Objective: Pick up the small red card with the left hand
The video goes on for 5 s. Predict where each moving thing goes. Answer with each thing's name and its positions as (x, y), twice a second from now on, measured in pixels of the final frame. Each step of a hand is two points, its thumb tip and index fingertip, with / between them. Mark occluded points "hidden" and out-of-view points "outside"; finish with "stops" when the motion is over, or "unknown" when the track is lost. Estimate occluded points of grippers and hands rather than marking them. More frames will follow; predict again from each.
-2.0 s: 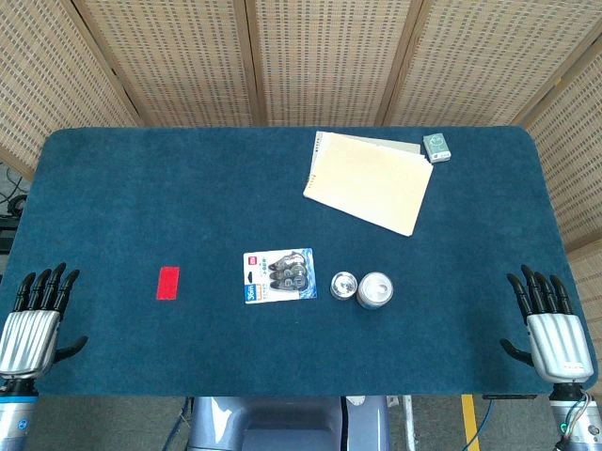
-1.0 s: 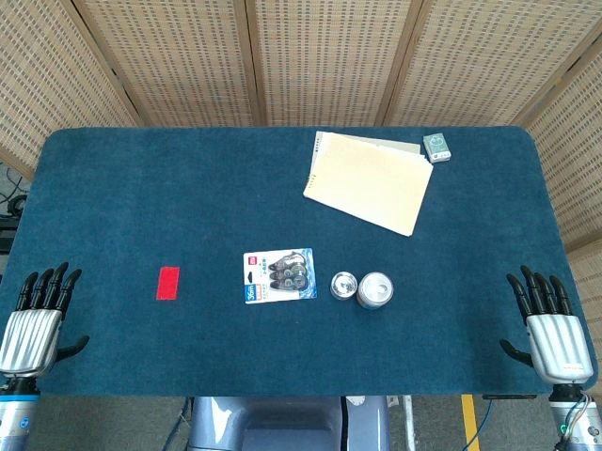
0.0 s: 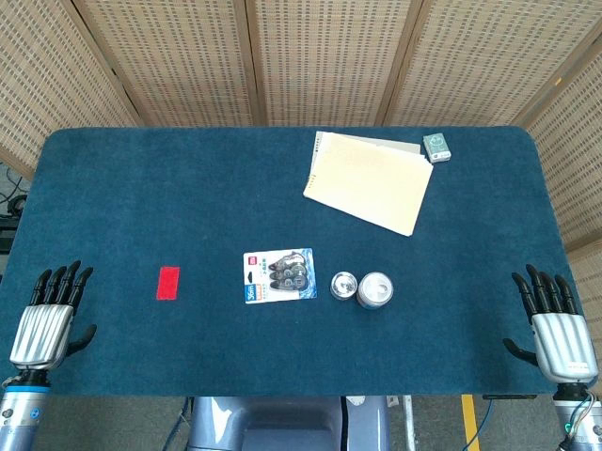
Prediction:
left robot hand: (95, 326)/(91, 268) (111, 314)/(109, 256) (135, 306)/(137, 249) (145, 303)/(151, 249) (154, 303)/(161, 250) (160, 301)/(167, 250) (164, 301)/(172, 251) (167, 298)/(174, 249) (167, 287)/(174, 241) (164, 289)/(171, 247) (162, 290)/(166, 271)

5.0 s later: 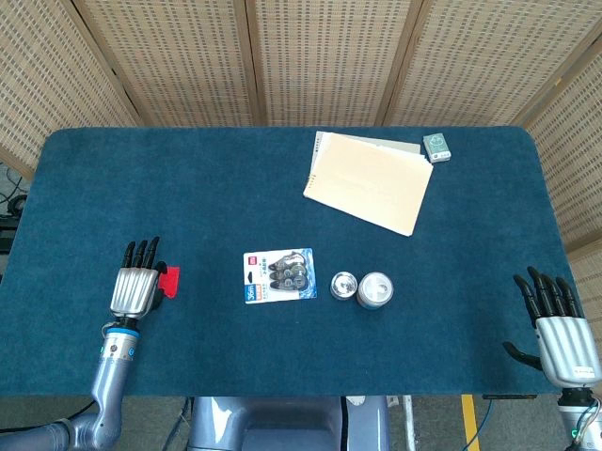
small red card: (168, 282) (168, 282) (168, 282) (168, 282) (168, 282) (168, 282) (168, 282) (168, 278) (163, 268) (155, 254) (141, 274)
left robot hand: (162, 290)/(166, 271) (164, 294)/(166, 280) (163, 295)/(165, 285) (164, 295)/(165, 285) (165, 295)/(166, 286) (166, 295)/(167, 287) (167, 295)/(168, 288) (163, 288)/(164, 281) (155, 274)/(156, 265) (149, 256)/(150, 242) (134, 273)/(127, 230)

